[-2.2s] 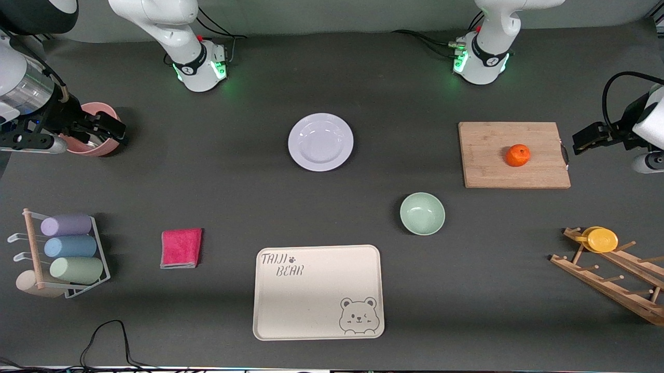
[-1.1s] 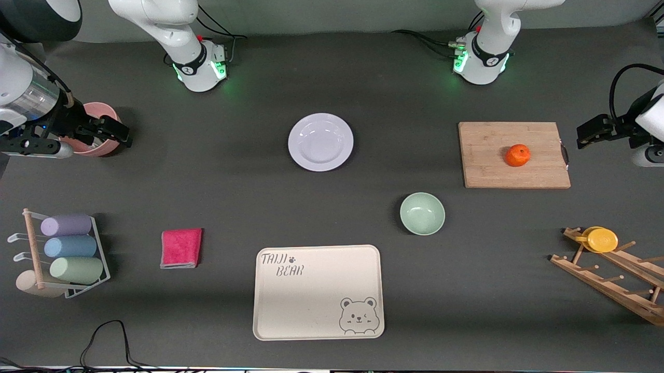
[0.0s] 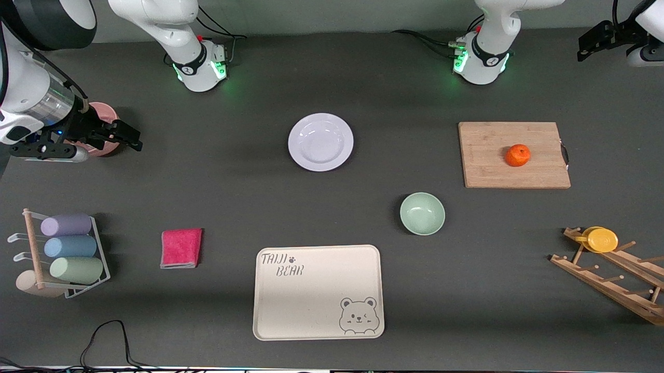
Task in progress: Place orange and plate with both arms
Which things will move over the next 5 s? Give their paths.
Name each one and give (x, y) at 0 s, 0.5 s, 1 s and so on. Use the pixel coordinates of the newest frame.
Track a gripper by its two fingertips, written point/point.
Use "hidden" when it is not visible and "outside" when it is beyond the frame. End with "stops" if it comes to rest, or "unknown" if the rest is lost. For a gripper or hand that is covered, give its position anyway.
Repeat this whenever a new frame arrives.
robot's left gripper: (581, 58)/(627, 56) (559, 93)/(600, 92) (532, 130)/(565, 128) (514, 144)/(542, 142) (502, 149)/(529, 147) (501, 149)/(528, 147) (499, 148)/(524, 146) (503, 149)/(517, 148) (510, 148)/(510, 148) (505, 147)/(517, 146) (503, 152)/(530, 150)
robot's right gripper: (104, 146)/(139, 148) (118, 151)/(152, 152) (125, 155)/(157, 156) (136, 157)/(166, 159) (150, 158)/(177, 160) (153, 158)/(179, 160) (165, 157)/(186, 160) (164, 160)/(185, 164) (166, 160)/(187, 164) (169, 160)/(188, 164) (175, 160)/(192, 164)

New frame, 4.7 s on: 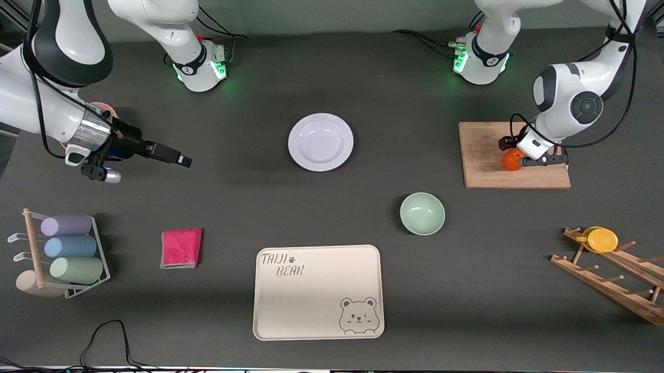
orange: (513, 160) (513, 160) (513, 160) (513, 160) (521, 158) (550, 146) (501, 137) (469, 132) hidden hidden hidden
robot's left gripper: (503, 148)/(523, 146) (506, 162)/(533, 160) (504, 166)/(531, 162) (506, 164)/(525, 161) (511, 164)/(531, 161) (542, 151)/(567, 148) (521, 136)/(549, 133) (409, 143)/(435, 137) (324, 159)/(347, 153) (305, 154)/(325, 149) (311, 146)/(329, 141)
robot's right gripper: (172, 160)/(190, 164) (176, 162)/(191, 166) (178, 164)/(193, 169) (180, 164)/(194, 168) (180, 164)/(194, 168) (180, 164)/(194, 168) (188, 162)/(203, 162) (193, 161)/(208, 157) (201, 161)/(215, 157) (213, 158)/(225, 152) (222, 155)/(231, 149)

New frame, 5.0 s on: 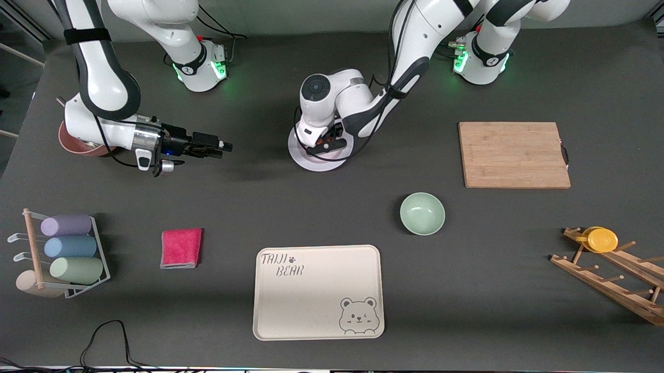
orange: hidden hidden (322, 143) (322, 143) (322, 143) (322, 143) (322, 143) (326, 144) (329, 152) (340, 163) (349, 168)
pale lavender plate: (321, 142) (321, 142) (321, 142) (321, 142) (321, 142) (321, 142) (321, 142) (325, 143) (327, 150) (333, 158) (339, 163)
robot's left gripper: (311, 146)/(329, 141) (310, 149)/(335, 142) (359, 173)/(391, 164) (462, 183)/(499, 176) (541, 157)/(582, 150) (580, 134)/(623, 127) (571, 131)/(615, 128) (565, 134)/(609, 132) stops
robot's right gripper: (222, 155)/(232, 148) (230, 153)/(239, 146) (245, 153)/(253, 146) (262, 152)/(268, 142) (280, 146)/(289, 136) (283, 142)/(293, 133) (291, 138)/(302, 130) (298, 139)/(301, 136) (303, 145)/(304, 144) (306, 155)/(307, 154) (314, 152)/(315, 152)

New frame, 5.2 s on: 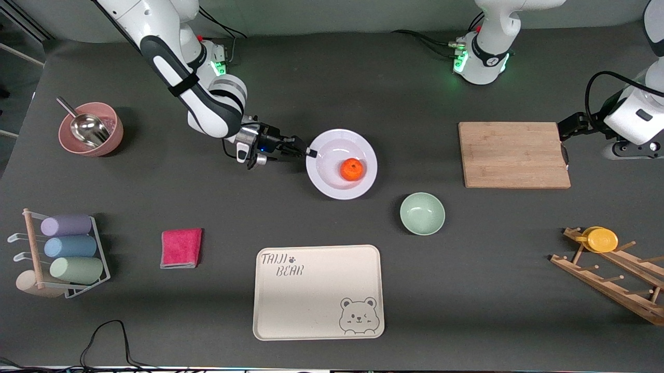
orange: (352, 169) (349, 208) (339, 252) (324, 288) (324, 292) (324, 296) stops
pale lavender plate: (341, 164) (338, 202) (328, 245) (312, 282) (313, 287) (313, 291) stops
robot's left gripper: (563, 137)/(606, 135) (563, 137)/(605, 135) (562, 139)/(604, 137) (562, 139)/(604, 137) (562, 139)/(604, 137) (561, 140)/(603, 138) (561, 140)/(603, 138) (561, 140)/(603, 138) (576, 124)/(620, 121) (575, 114)/(620, 111) (573, 112)/(618, 108)
robot's right gripper: (316, 155)/(316, 155) (317, 181)/(318, 181) (298, 232)/(299, 232) (272, 278)/(273, 278) (282, 284)/(283, 284) (287, 283)/(288, 283) (276, 285)/(285, 285) (252, 290)/(272, 291) (197, 272)/(224, 272) (100, 216)/(135, 219) (91, 155)/(126, 160)

